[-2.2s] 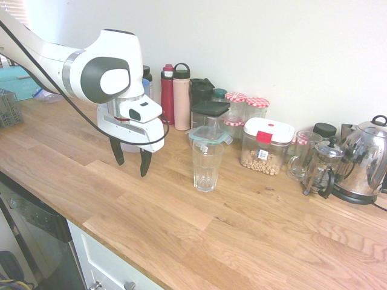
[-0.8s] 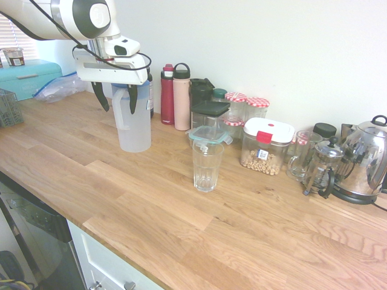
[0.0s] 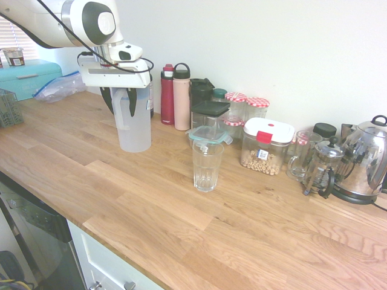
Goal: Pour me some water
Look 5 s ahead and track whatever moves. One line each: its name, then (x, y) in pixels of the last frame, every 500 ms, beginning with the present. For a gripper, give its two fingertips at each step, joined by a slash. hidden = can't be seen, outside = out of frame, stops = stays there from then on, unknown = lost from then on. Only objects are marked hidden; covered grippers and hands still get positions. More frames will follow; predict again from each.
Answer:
translucent pitcher with blue lid: (132, 115) (132, 115) (131, 114) (132, 94) (156, 78) (206, 88) (252, 119) (249, 144) (247, 161) (248, 169) (250, 174)
gripper: (132, 111)/(115, 110) (127, 111)/(119, 111) (126, 111)/(123, 111) (124, 89)/(119, 89) (163, 74)/(157, 74) (239, 85)/(232, 86) (282, 102)/(277, 104) (268, 131)/(264, 133) (266, 146)/(262, 148) (272, 148)/(269, 151) (268, 146)/(265, 148)

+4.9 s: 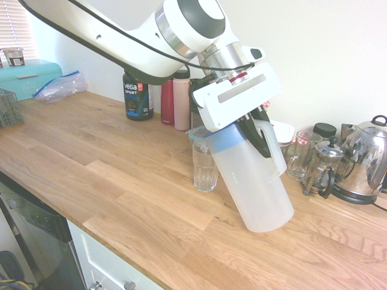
translucent pitcher with blue lid: (249, 174) (252, 175) (253, 176) (251, 162) (258, 123) (200, 83) (162, 89) (141, 87) (121, 84) (115, 85) (120, 88)
gripper: (269, 145)/(265, 148) (272, 144)/(269, 147) (272, 141)/(268, 144) (272, 141)/(268, 144) (282, 101)/(276, 104) (222, 69)/(216, 70) (168, 65)/(162, 65) (126, 75)/(121, 75) (117, 70)/(112, 70) (119, 66)/(114, 65) (123, 69)/(117, 69)

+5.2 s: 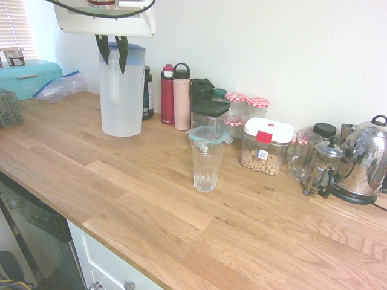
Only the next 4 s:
translucent pitcher with blue lid: (122, 89) (117, 92) (108, 97) (117, 100) (123, 108) (125, 113) (123, 115) (122, 116) (120, 117)
gripper: (122, 70)/(117, 70) (121, 71)/(116, 71) (105, 80)/(100, 79) (113, 88)/(108, 88) (118, 95)/(114, 94) (119, 99)/(115, 99) (120, 100)/(112, 99) (124, 98)/(108, 96) (115, 87)/(88, 84)

